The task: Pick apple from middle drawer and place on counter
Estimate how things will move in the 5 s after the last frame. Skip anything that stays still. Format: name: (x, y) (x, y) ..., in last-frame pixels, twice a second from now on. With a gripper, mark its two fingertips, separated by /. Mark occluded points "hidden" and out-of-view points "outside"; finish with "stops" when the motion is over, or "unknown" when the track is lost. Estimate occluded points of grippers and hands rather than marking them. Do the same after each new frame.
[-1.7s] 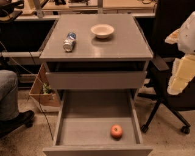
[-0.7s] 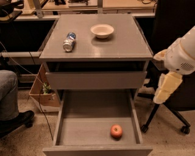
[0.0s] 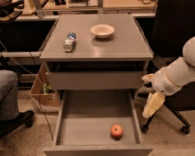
robot gripper: (145, 116)/(142, 78) (143, 121)/(140, 84) (136, 126)/(136, 92) (129, 130)/(130, 98) (124, 133)/(126, 103) (122, 135)/(125, 106) (121, 136)/(126, 108) (119, 136)/(126, 110) (116, 137)/(122, 114) (112, 137)/(119, 117) (110, 134)/(114, 122)

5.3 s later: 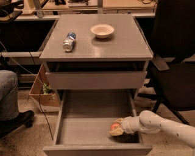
red apple: (116, 129) (117, 121) (124, 109) (129, 104) (129, 102) (129, 86) (129, 72) (124, 59) (118, 48) (116, 47) (114, 46)
robot gripper: (110, 133)/(114, 122) (112, 125)/(115, 114) (117, 113)/(120, 102) (122, 108)/(125, 97) (121, 106)/(124, 95) (121, 92)/(124, 79) (120, 78)/(124, 64) (115, 65)/(119, 52) (110, 51)/(113, 40) (108, 50)/(111, 39) (106, 48)/(110, 38)

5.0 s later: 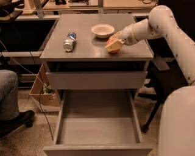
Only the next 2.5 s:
robot gripper: (106, 48)/(110, 38) (106, 51)/(111, 37) (105, 53)/(112, 36) (106, 55)/(114, 36) (108, 56)/(116, 36) (126, 53)/(135, 30)

